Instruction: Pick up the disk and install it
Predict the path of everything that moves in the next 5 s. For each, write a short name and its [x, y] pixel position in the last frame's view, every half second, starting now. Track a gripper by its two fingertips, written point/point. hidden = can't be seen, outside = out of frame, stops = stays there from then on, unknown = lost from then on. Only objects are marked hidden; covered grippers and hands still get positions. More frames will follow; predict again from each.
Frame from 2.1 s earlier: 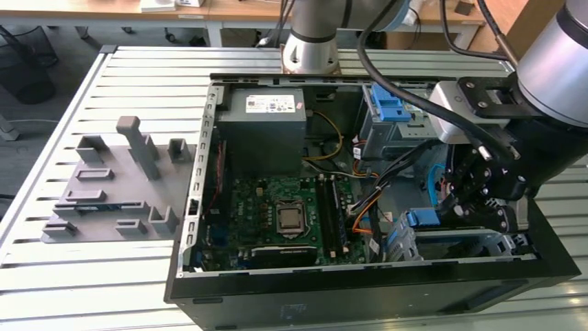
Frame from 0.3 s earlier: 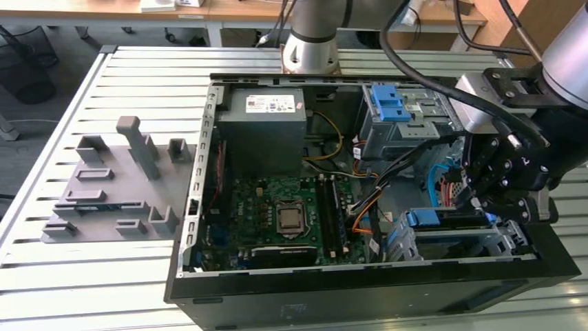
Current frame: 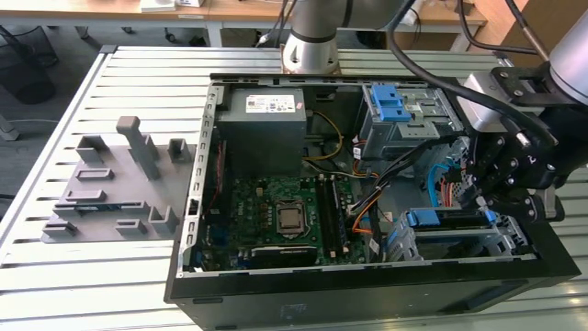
gripper: [468, 203]/[468, 205] [474, 199]/[474, 201] [473, 194]/[474, 195] [472, 188]/[473, 190] [472, 185]/[473, 186] [477, 183]/[477, 185] [477, 181]/[478, 182] [476, 178]/[477, 179] [474, 172]/[475, 174] [474, 169]/[475, 171] [474, 167]/[475, 168]

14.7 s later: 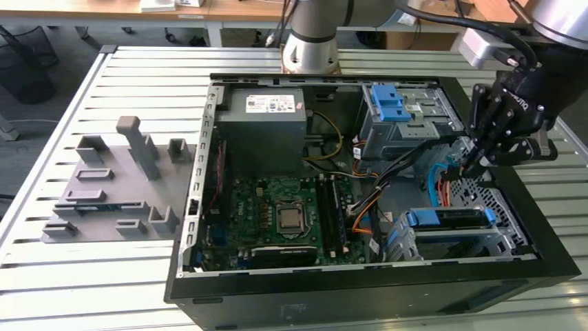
gripper: [471, 168]/[473, 171] [473, 173]/[475, 177] [474, 175]/[476, 179] [474, 176]/[476, 180] [475, 178]/[477, 182] [476, 183]/[478, 187] [474, 182]/[476, 187] [475, 187]/[477, 191] [476, 191]/[478, 196] stops

